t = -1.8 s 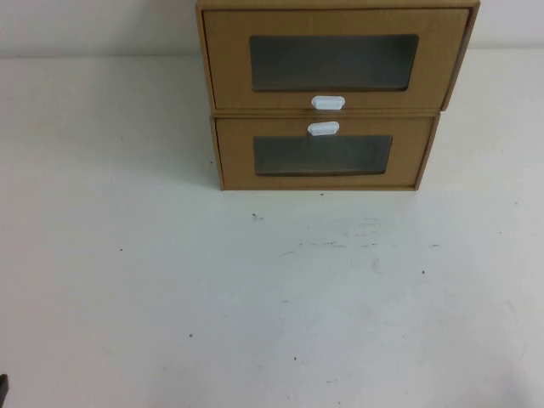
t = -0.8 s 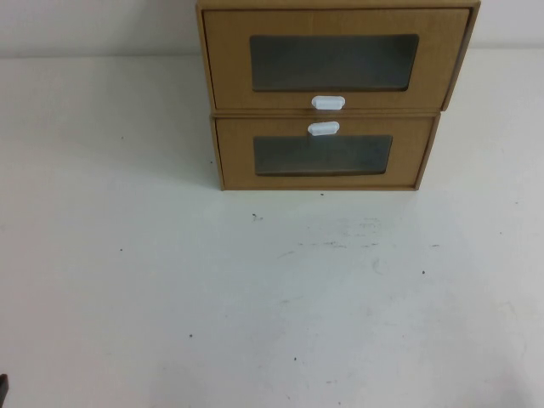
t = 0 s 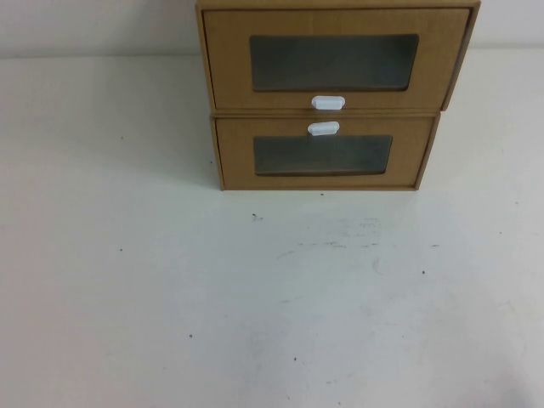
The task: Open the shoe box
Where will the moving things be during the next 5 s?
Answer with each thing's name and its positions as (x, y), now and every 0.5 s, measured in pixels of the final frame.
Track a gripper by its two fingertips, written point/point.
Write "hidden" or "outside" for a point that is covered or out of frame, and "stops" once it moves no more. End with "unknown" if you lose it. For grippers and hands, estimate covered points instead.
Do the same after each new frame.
left gripper: outside (44, 329)/(55, 343) (126, 92)/(124, 109) outside outside outside outside outside outside outside outside

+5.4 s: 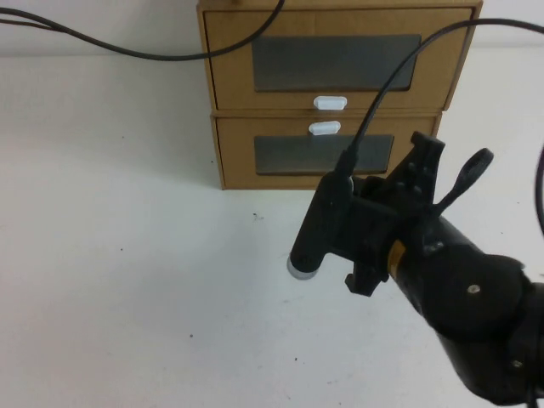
brown cardboard shoe box with window: (337, 58) (337, 58) (337, 58) (337, 58) (337, 58) (337, 58) (337, 58) (337, 58) (337, 58) (344, 60) (354, 64)
brown cardboard shoe box with window: (324, 150) (324, 150) (324, 150) (324, 150) (324, 150) (324, 150) (324, 150) (324, 150) (324, 150) (329, 154) (337, 162)
right gripper: (364, 180)/(355, 212) (326, 139)/(321, 172) (333, 88)/(326, 130) (337, 89)/(330, 127) (335, 94)/(329, 126) (333, 92)/(328, 122) (332, 90)/(327, 119) (331, 92)/(327, 114) (330, 95)/(327, 110) (337, 99)/(334, 113) (348, 106)/(345, 119)

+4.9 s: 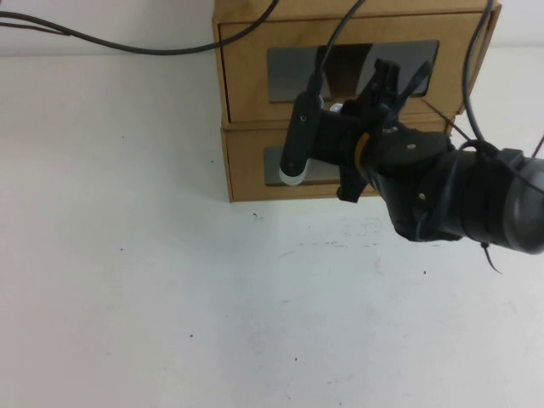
brown cardboard shoe box with window: (353, 63) (357, 67) (357, 67) (360, 69) (364, 75) (360, 73) (360, 73) (360, 73) (358, 70) stops
right gripper: (346, 105)/(343, 117) (351, 110)/(348, 122) (351, 110)/(348, 122) (356, 114)/(353, 127) (373, 133)/(370, 148) (378, 141)/(373, 163) (363, 139)/(358, 166) (368, 132)/(362, 159) (360, 126)/(355, 150) (356, 124)/(352, 145) (357, 124)/(354, 139)

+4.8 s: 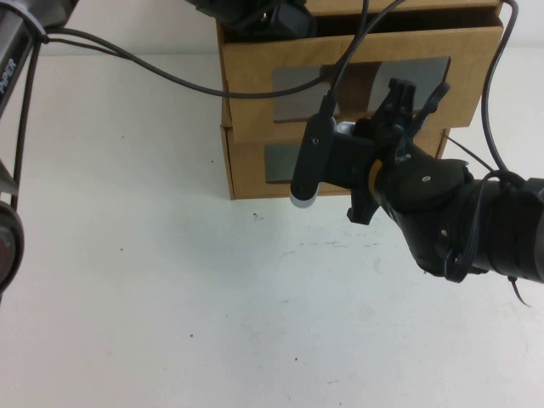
brown cardboard shoe box with window: (357, 69) (357, 69) (363, 75) (369, 82) (376, 99) (382, 121) (380, 133) (379, 140) stops
left gripper: (314, 19)/(309, 36) (314, 19)/(309, 36) (316, 21)/(312, 39) (318, 23)/(314, 41) (319, 24)/(314, 43) (319, 24)/(314, 43) (318, 24)/(313, 43) (317, 24)/(313, 43) outside outside (58, 114)/(67, 130)
right gripper: (358, 124)/(354, 141) (356, 123)/(354, 136) (364, 137)/(362, 149) (372, 150)/(370, 163) (391, 187)/(388, 200) (403, 236)/(400, 249) (427, 266)/(421, 288) (442, 284)/(434, 312) outside outside outside

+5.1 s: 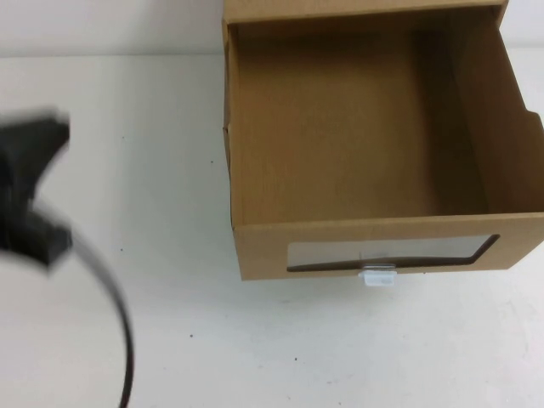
left gripper: (58, 114)/(67, 130) (24, 294)/(39, 305) (53, 350)/(65, 360) stops

